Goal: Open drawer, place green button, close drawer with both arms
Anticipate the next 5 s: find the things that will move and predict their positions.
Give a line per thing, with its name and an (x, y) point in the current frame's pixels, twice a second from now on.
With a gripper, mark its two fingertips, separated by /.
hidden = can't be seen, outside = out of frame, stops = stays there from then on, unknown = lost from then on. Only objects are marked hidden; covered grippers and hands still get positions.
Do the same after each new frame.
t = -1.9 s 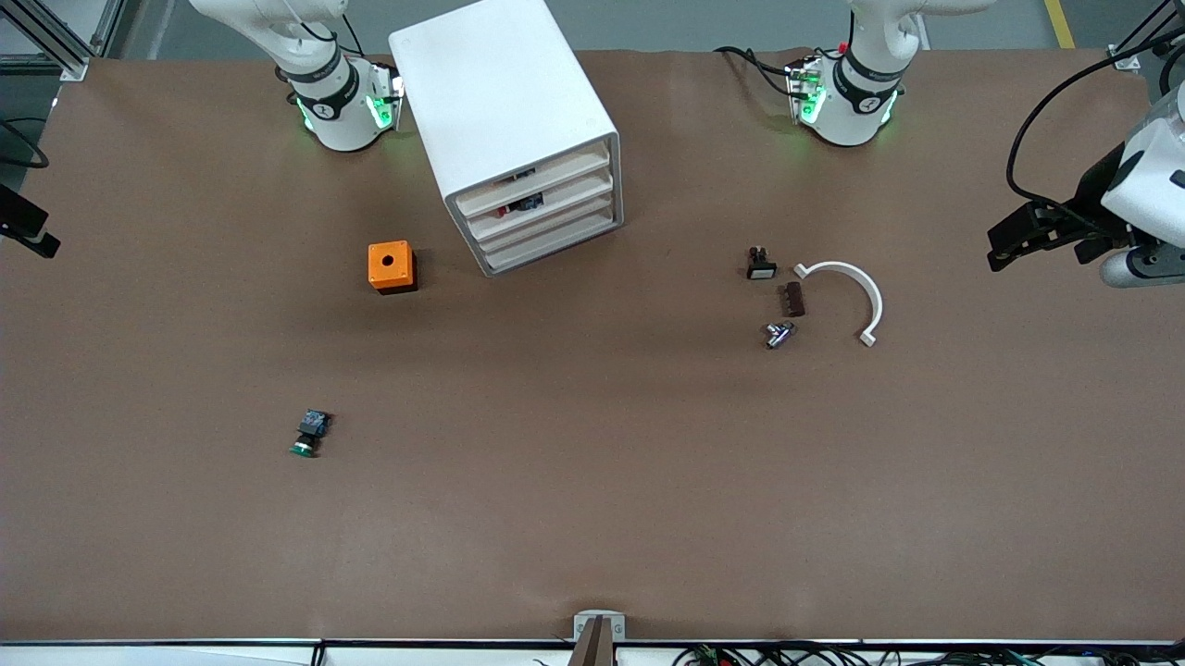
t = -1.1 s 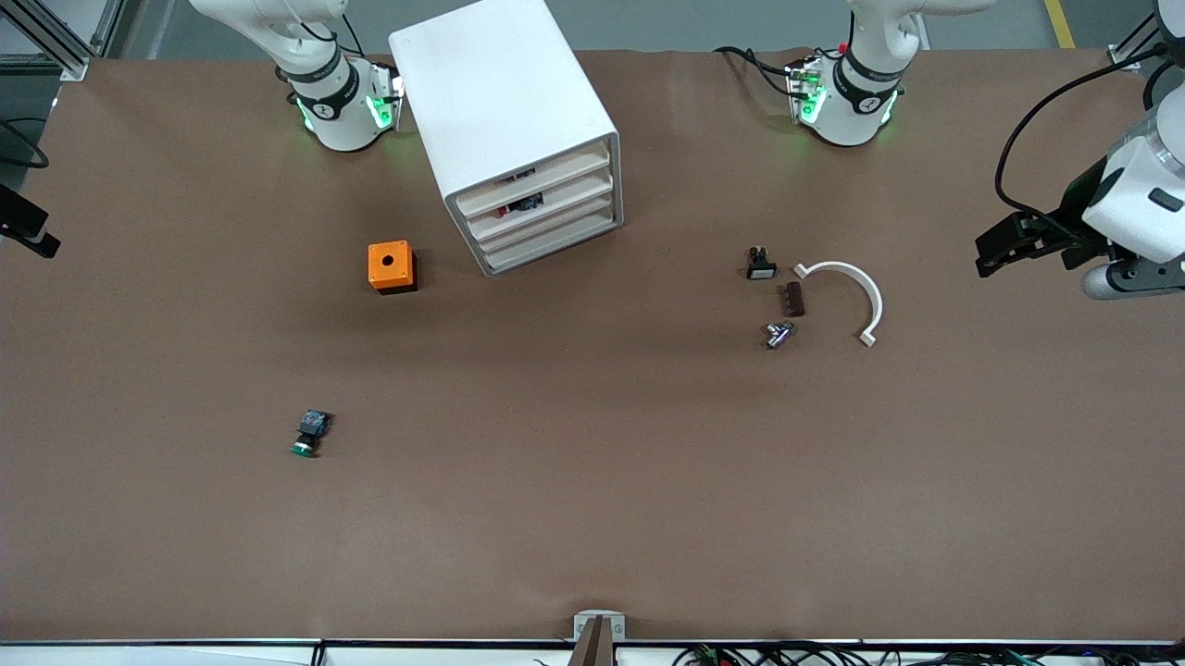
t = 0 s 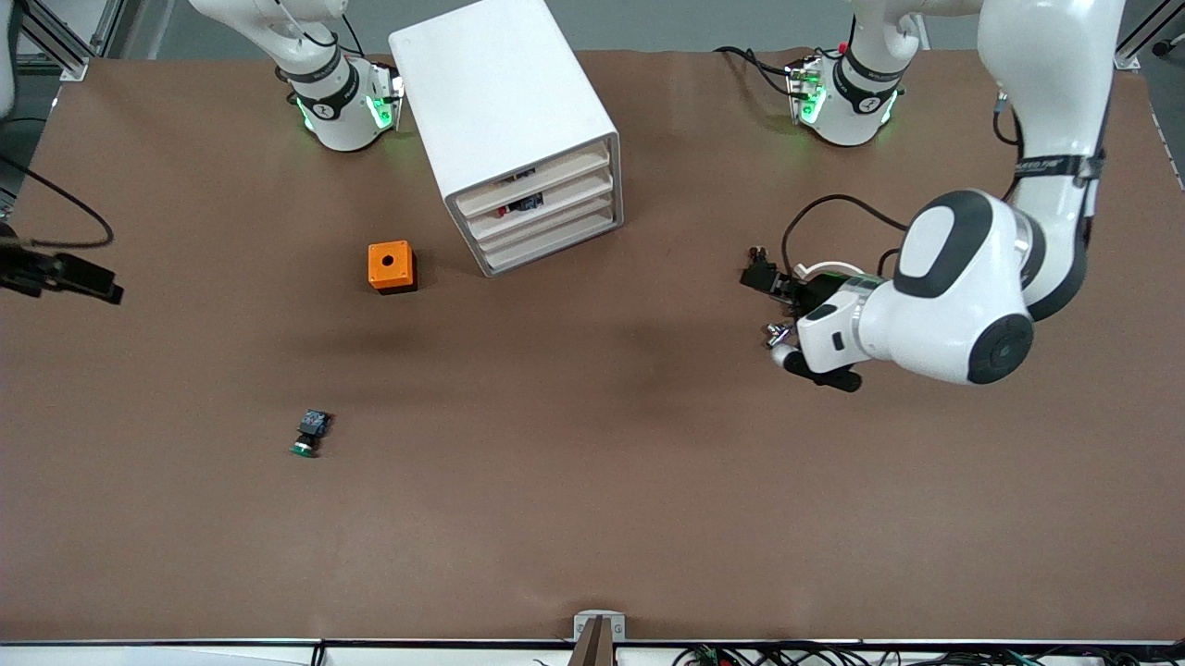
green push button: (311, 433) (311, 433) (311, 433) (311, 433) (311, 433) (311, 433) (311, 433) (297, 438) (332, 402) (372, 363) (416, 321)
white drawer: (533, 196) (533, 196) (533, 196) (533, 196) (533, 196) (533, 196) (533, 196) (533, 198) (540, 210) (548, 222) (554, 231)
robot's left gripper: (740, 276)/(785, 295) (665, 263)/(698, 280) (601, 251)/(624, 273) (561, 234)/(577, 259) (550, 224)/(560, 247) (538, 208)/(545, 227) (539, 213)/(540, 218) (544, 225)/(546, 230) (555, 240)/(556, 244) (568, 264)/(570, 268) (586, 272)/(595, 286)
robot's right gripper: (47, 293)/(120, 300) (152, 378)/(212, 387) (241, 417)/(291, 426) (271, 426)/(316, 437) (286, 421)/(328, 436) (298, 421)/(327, 431) (304, 423)/(322, 430) (293, 429)/(312, 435) (268, 397)/(289, 404) (339, 344)/(359, 359) (424, 304)/(438, 324)

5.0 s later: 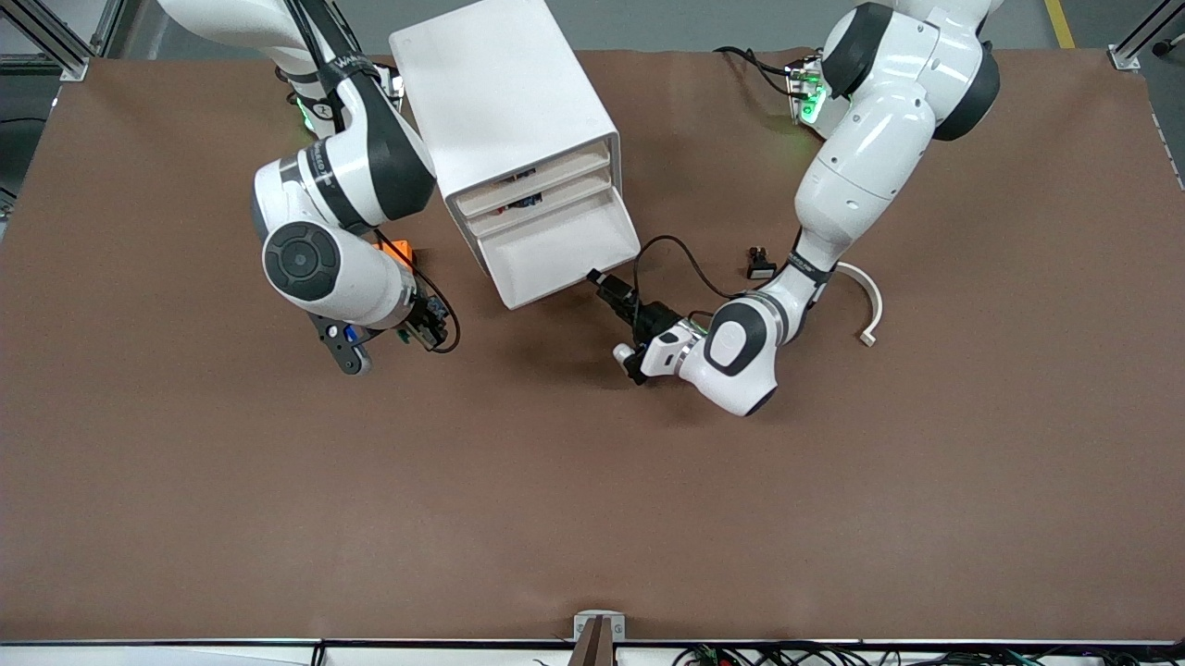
green push button: (417, 320) (473, 292) (530, 273) (546, 264) (550, 262) (553, 260) (555, 259) (554, 259) hidden hidden hidden
white drawer: (554, 231) (554, 231) (554, 231) (554, 231) (554, 231) (554, 231) (553, 231) (552, 230) (542, 211) (533, 196) (533, 196)
robot's left gripper: (587, 273)/(595, 287) (645, 297)/(662, 319) (708, 315)/(729, 343) (739, 325)/(766, 357) (724, 339)/(763, 365) (702, 352)/(753, 350) (615, 331)/(663, 311) (570, 312)/(614, 292) (536, 277)/(579, 258) (511, 247)/(553, 229) (509, 250)/(553, 234)
robot's right gripper: (425, 303)/(439, 324) (481, 272)/(491, 293) (537, 254)/(546, 274) (548, 247)/(556, 267) (558, 246)/(568, 267) (526, 203)/(550, 254) (347, 190)/(389, 245) (151, 226)/(212, 257) (68, 272)/(134, 285) (24, 275)/(96, 284) outside/(68, 278)

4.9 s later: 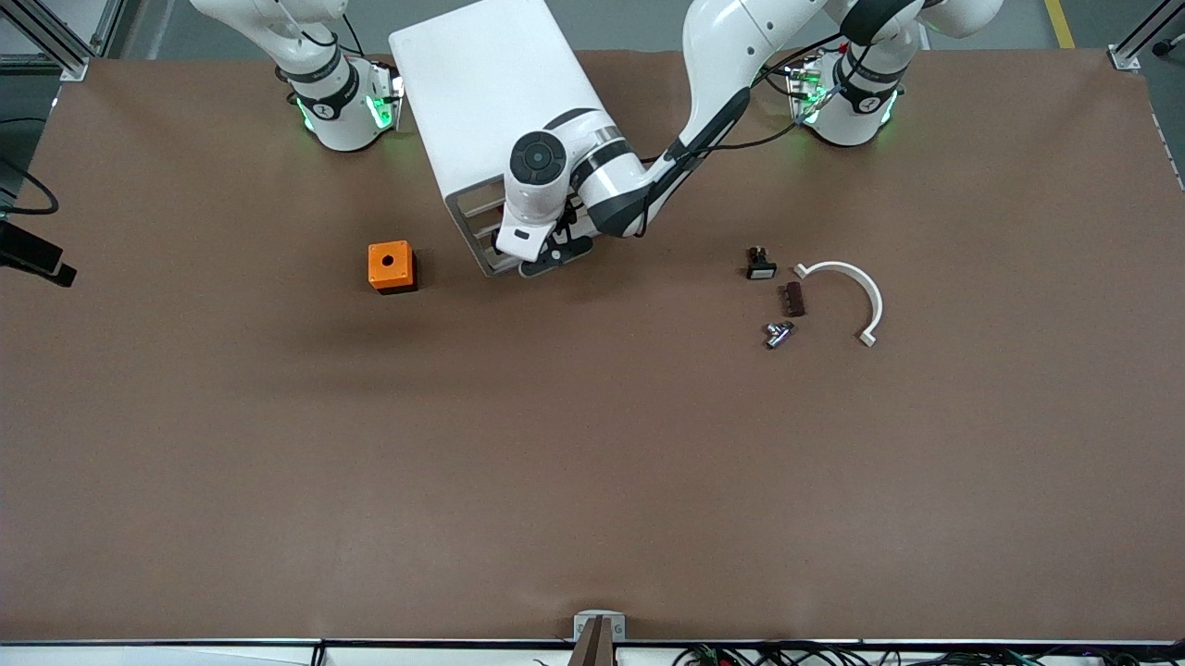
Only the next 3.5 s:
robot's left gripper: (509, 248)/(552, 230) (578, 334)/(628, 326) (697, 380)/(753, 382) (836, 375)/(902, 381) (957, 322)/(1034, 329) (989, 258)/(1068, 257) (995, 246)/(1074, 244) unknown

